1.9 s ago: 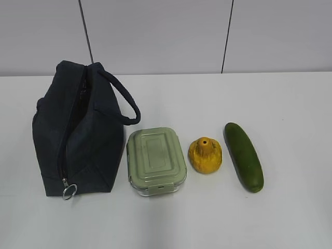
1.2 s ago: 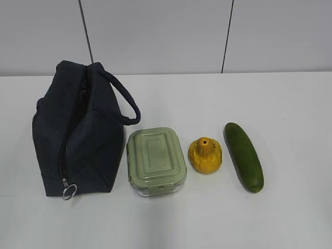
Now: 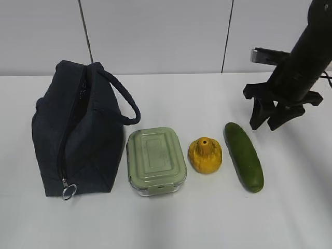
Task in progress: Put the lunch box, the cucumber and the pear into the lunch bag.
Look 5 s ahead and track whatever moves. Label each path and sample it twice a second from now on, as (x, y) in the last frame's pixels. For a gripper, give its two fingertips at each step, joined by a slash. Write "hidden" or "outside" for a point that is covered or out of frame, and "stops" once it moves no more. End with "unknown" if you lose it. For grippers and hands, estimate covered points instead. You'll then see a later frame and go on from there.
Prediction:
green cucumber: (244, 157) (244, 157) (244, 157) (247, 156) (250, 155) (197, 104) (103, 54) (75, 59) (78, 74) (84, 82) (87, 86)
robot's left gripper: outside outside outside outside outside outside outside outside outside outside (12, 120)/(32, 119)
robot's right gripper: (254, 126)/(269, 127) (247, 120)/(267, 121) (237, 132)/(257, 133) (234, 147)/(254, 147) (235, 159)/(250, 158) (210, 93)/(224, 92) (86, 49)/(104, 50) (62, 64)/(81, 65) (66, 71)/(85, 71) (76, 85)/(94, 84) (79, 93)/(96, 91)

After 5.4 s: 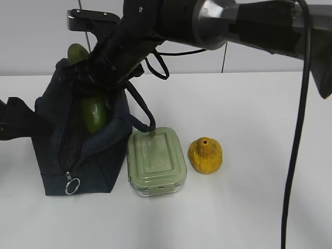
green cucumber: (88, 89) (91, 97) (93, 102) (93, 106) hidden hidden hidden hidden hidden hidden hidden
robot's left gripper: (29, 130)/(47, 130) (47, 125)/(48, 125) (47, 122)/(47, 122) stops
robot's right gripper: (79, 93)/(96, 91) (82, 101)/(98, 98) (81, 106)/(101, 103) (76, 97)/(100, 92) (81, 91)/(108, 84) (72, 44)/(96, 40) (86, 48)/(96, 45) (143, 70)/(165, 57) (182, 101)/(202, 85) (199, 124)/(217, 106) (192, 152)/(210, 135)

